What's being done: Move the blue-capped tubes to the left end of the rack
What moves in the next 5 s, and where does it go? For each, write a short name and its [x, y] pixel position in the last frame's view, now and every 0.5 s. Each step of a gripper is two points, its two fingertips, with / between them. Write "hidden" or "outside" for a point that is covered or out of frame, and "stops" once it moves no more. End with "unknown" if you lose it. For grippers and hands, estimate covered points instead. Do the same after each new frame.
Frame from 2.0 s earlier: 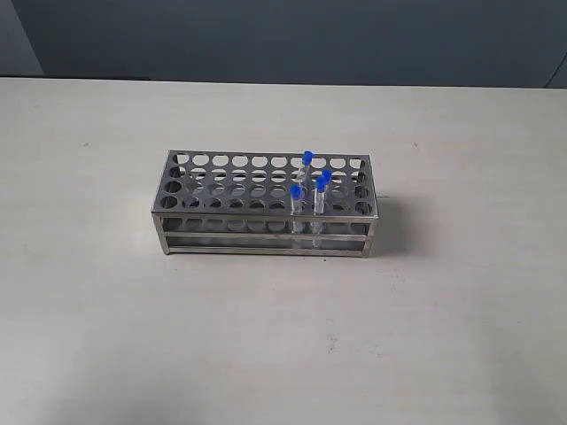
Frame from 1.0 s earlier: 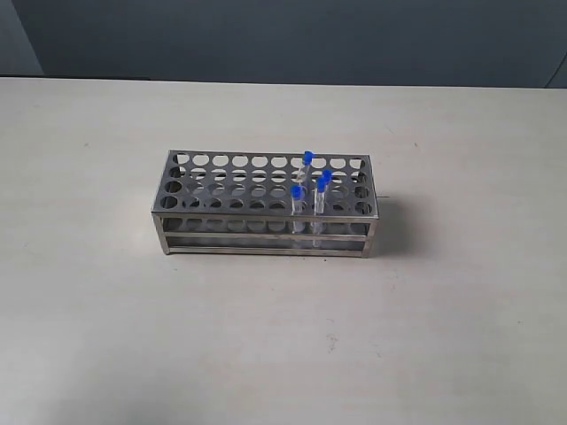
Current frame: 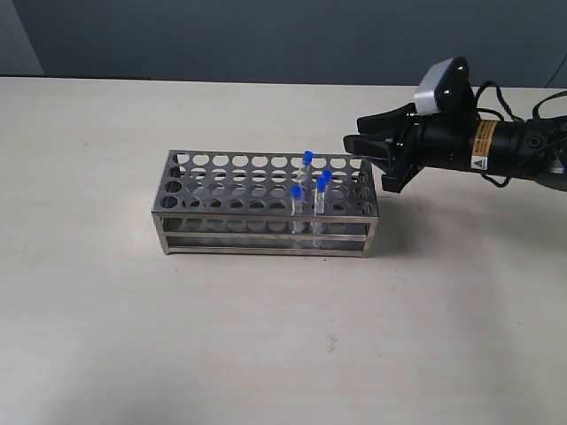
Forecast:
blue-capped clear tube: [302, 182] [302, 182] [302, 181] [302, 180] [252, 160] [203, 141] [174, 136] [177, 148] [180, 158] [183, 171] [184, 174]
robot's right gripper: [344, 144]/[358, 125] [314, 175]/[323, 155] [295, 177]/[305, 157] [294, 168]/[298, 160] [278, 76]/[283, 66] [143, 106]/[148, 95] [158, 114]/[163, 105] [162, 132]/[168, 123] [166, 144]/[183, 124] [237, 18]/[264, 1] [312, 178]/[337, 160]

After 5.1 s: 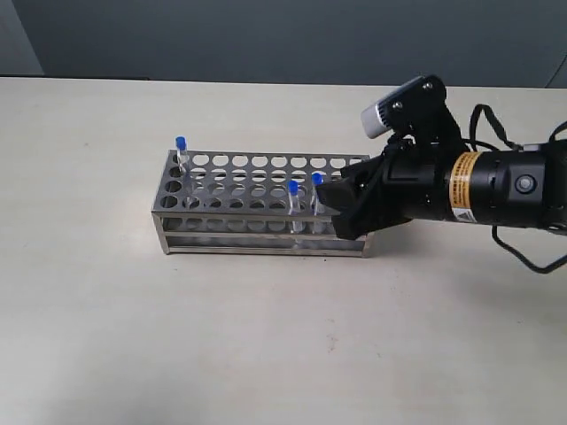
blue-capped clear tube: [319, 216] [318, 215] [318, 214] [308, 126] [184, 140] [184, 144] [183, 157] [184, 179] stops
robot's right gripper: [317, 193]/[341, 175] [311, 201]/[335, 187] [317, 197]/[326, 192] [308, 108]/[318, 100] [180, 121]/[188, 112] [177, 128]/[185, 120] [173, 141]/[181, 133] [167, 142]/[187, 123] [284, 115]/[308, 99] [311, 161]/[334, 148] [301, 180]/[323, 168]

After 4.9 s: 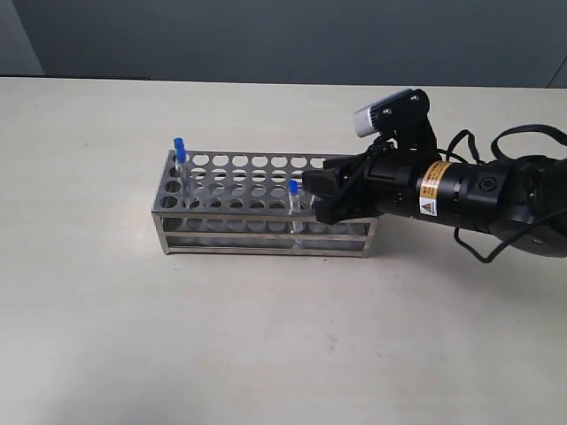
blue-capped clear tube: [317, 203] [315, 201] [312, 143] [218, 108] [171, 145] [163, 154] [169, 171] [177, 193] stops
robot's right gripper: [303, 179]/[325, 167] [305, 190]/[319, 182] [311, 145]/[321, 139] [210, 71]/[221, 62] [154, 140]/[163, 130] [151, 145]/[160, 137] [161, 149]/[170, 140] [168, 149]/[186, 132] [226, 89]/[247, 72] [286, 182]/[305, 167] [286, 191]/[304, 177]

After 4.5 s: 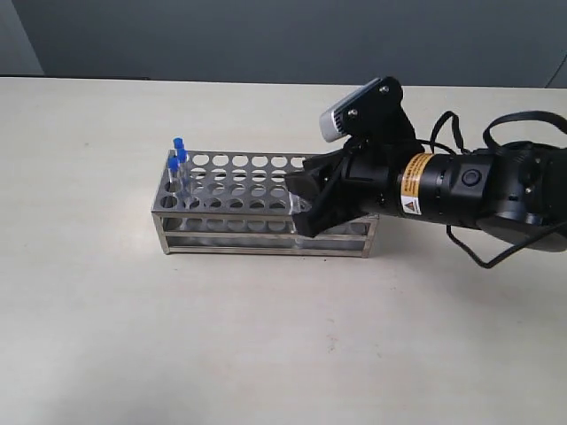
blue-capped clear tube: [296, 214] [296, 211] [297, 208] [272, 101] [165, 159] [166, 180] [168, 200] [168, 208] stops
robot's right gripper: [286, 182]/[305, 167] [286, 191]/[304, 177] [287, 187]/[295, 181] [251, 76]/[262, 68] [139, 135]/[149, 125] [151, 174]/[160, 164] [149, 170]/[168, 151] outside outside outside outside

